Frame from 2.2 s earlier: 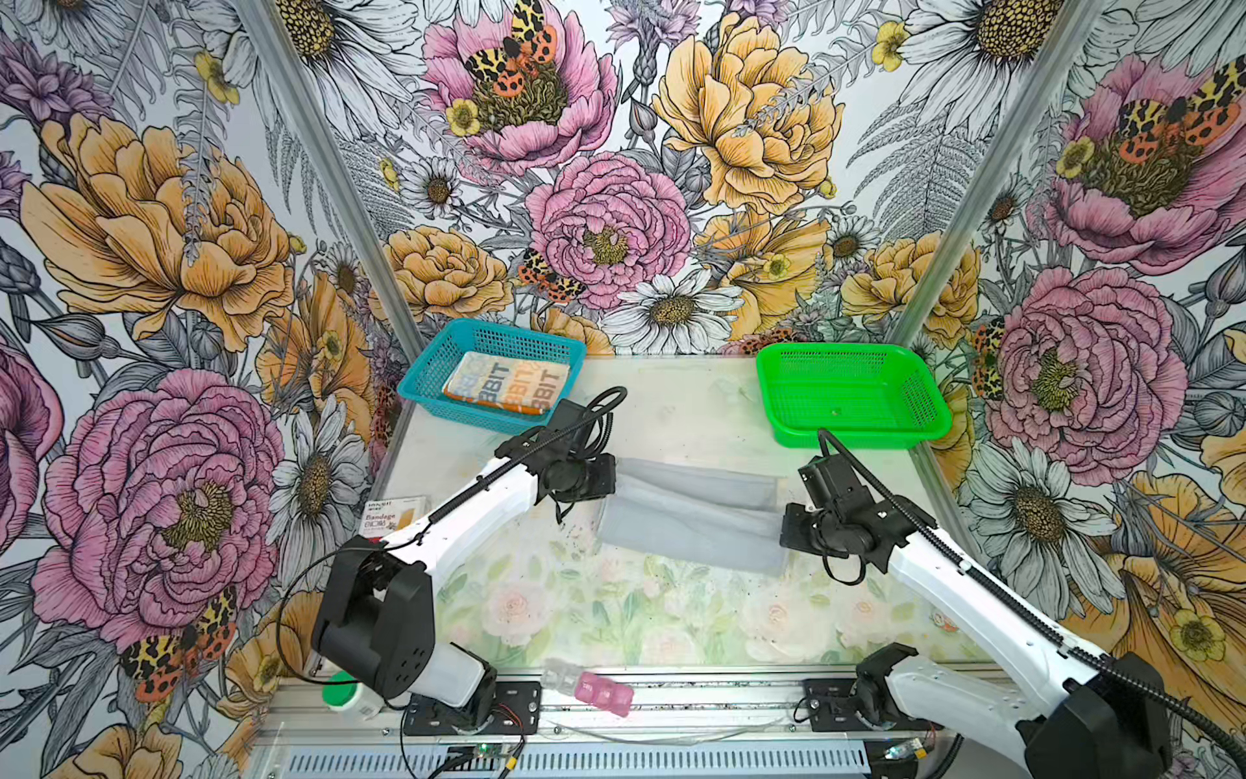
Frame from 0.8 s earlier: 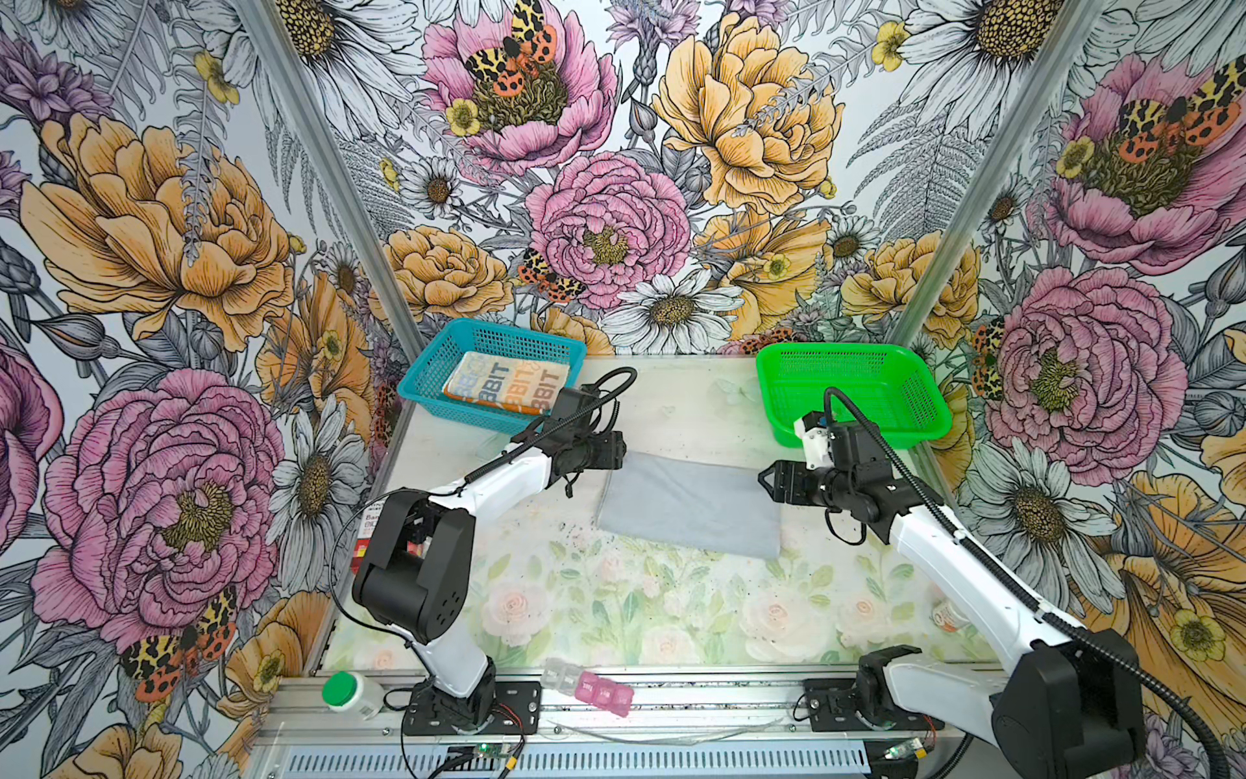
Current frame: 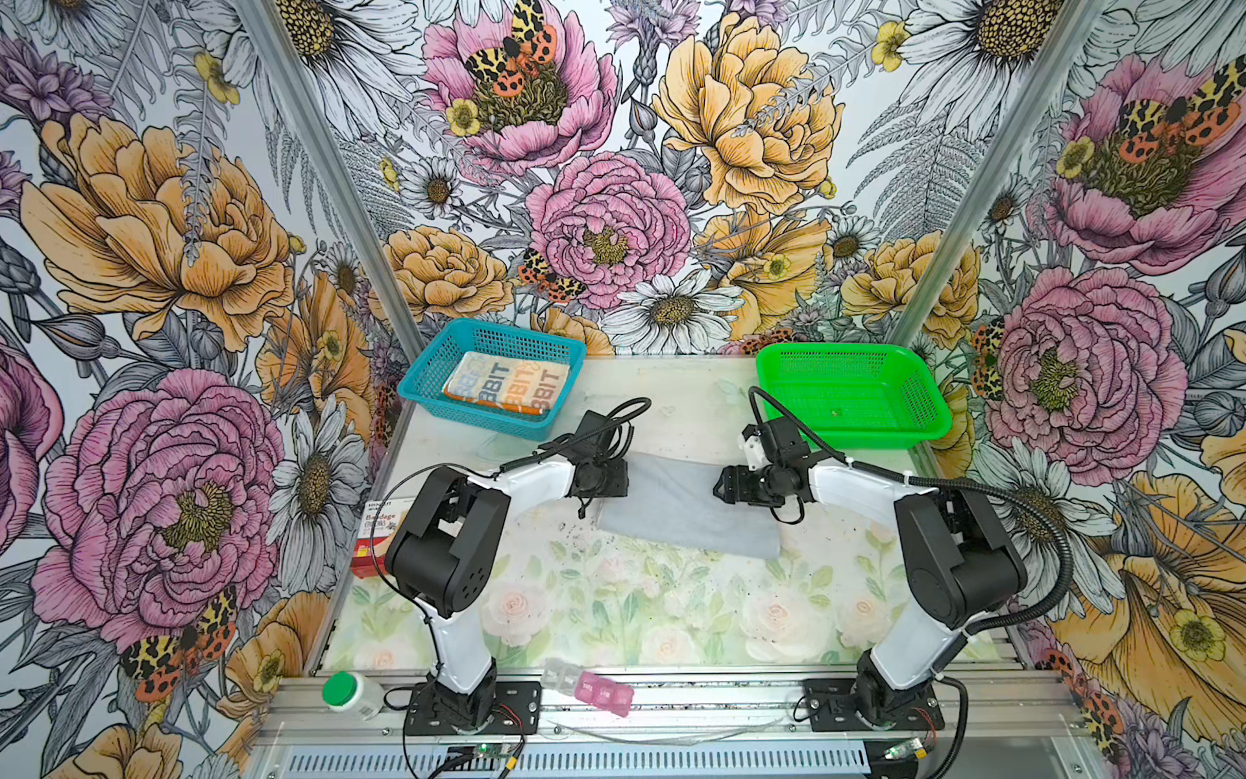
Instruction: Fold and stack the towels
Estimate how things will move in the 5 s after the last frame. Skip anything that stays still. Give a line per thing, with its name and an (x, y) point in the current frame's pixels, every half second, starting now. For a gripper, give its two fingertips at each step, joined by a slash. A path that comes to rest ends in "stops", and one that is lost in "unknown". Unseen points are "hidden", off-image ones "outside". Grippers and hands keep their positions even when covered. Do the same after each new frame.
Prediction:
grey towel: (689, 504) (689, 504) (687, 502) (687, 502) (687, 502) (687, 504) (687, 504) (689, 504) (662, 455) (626, 439) (596, 413)
left gripper: (627, 473)/(623, 491) (621, 479)/(617, 495) (617, 475)/(613, 491) (642, 457)/(635, 472) (645, 446)/(638, 462) (634, 451)/(629, 468) (626, 479)/(622, 494) (630, 479)/(627, 489) (625, 405)/(618, 409) (603, 396)/(595, 398) (572, 372)/(564, 375)
right gripper: (718, 479)/(716, 497) (724, 477)/(722, 495) (732, 478)/(730, 496) (714, 499)/(712, 518) (713, 510)/(711, 530) (703, 491)/(703, 510) (699, 493)/(697, 513) (699, 496)/(697, 516) (674, 429)/(686, 451) (664, 457)/(683, 480) (655, 460)/(676, 484)

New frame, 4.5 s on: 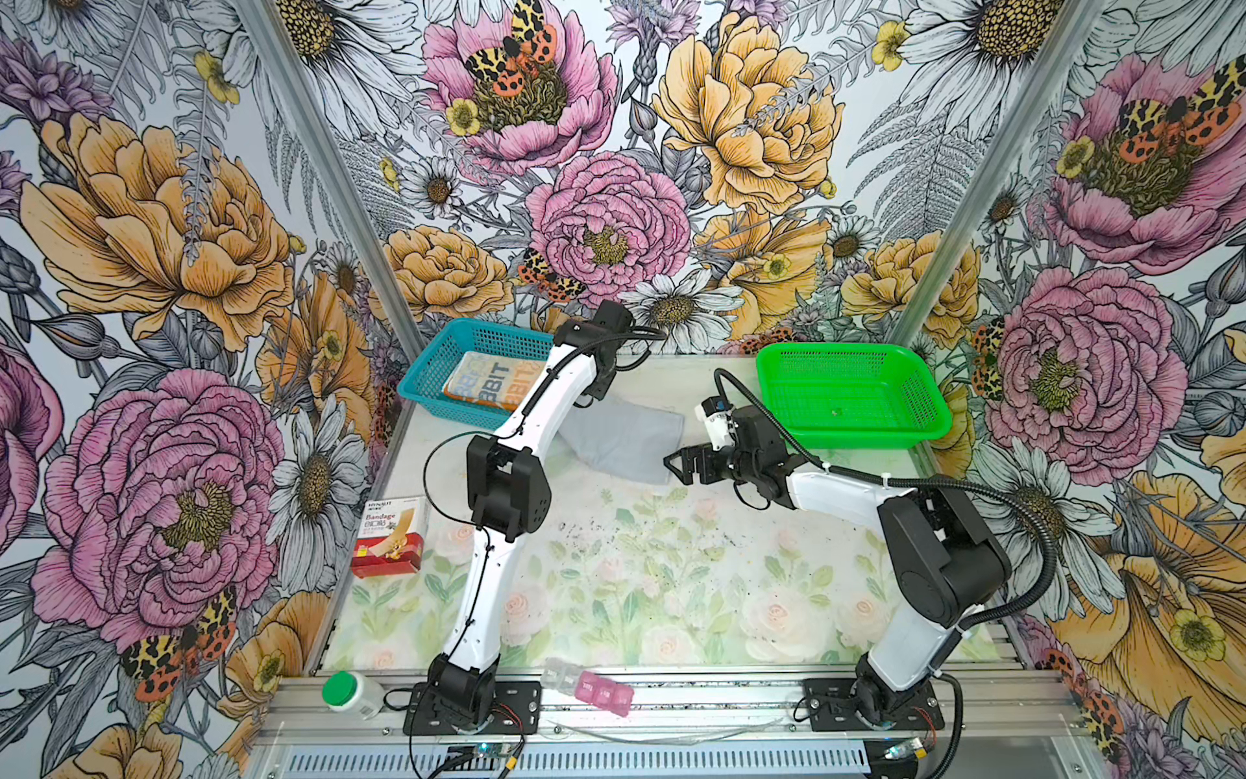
grey towel: (623, 438) (594, 411) (565, 384) (537, 370) (524, 372) (513, 373) (504, 375) stops
left gripper: (602, 395)/(594, 397) (569, 370)/(562, 373) (537, 345)/(530, 349) (493, 339)/(485, 343) (491, 349)/(483, 352) (486, 346)/(477, 350) (485, 348)/(473, 353) (513, 378)/(496, 382) (521, 444)/(497, 445) (468, 485)/(431, 494) (508, 454)/(442, 473)
right gripper: (664, 460)/(683, 483) (654, 460)/(676, 484) (644, 460)/(668, 485) (642, 462)/(666, 485) (641, 467)/(662, 489) (638, 474)/(660, 493) (637, 475)/(658, 493) (644, 475)/(666, 496) (703, 465)/(719, 498) (815, 446)/(809, 491) (831, 475)/(822, 510)

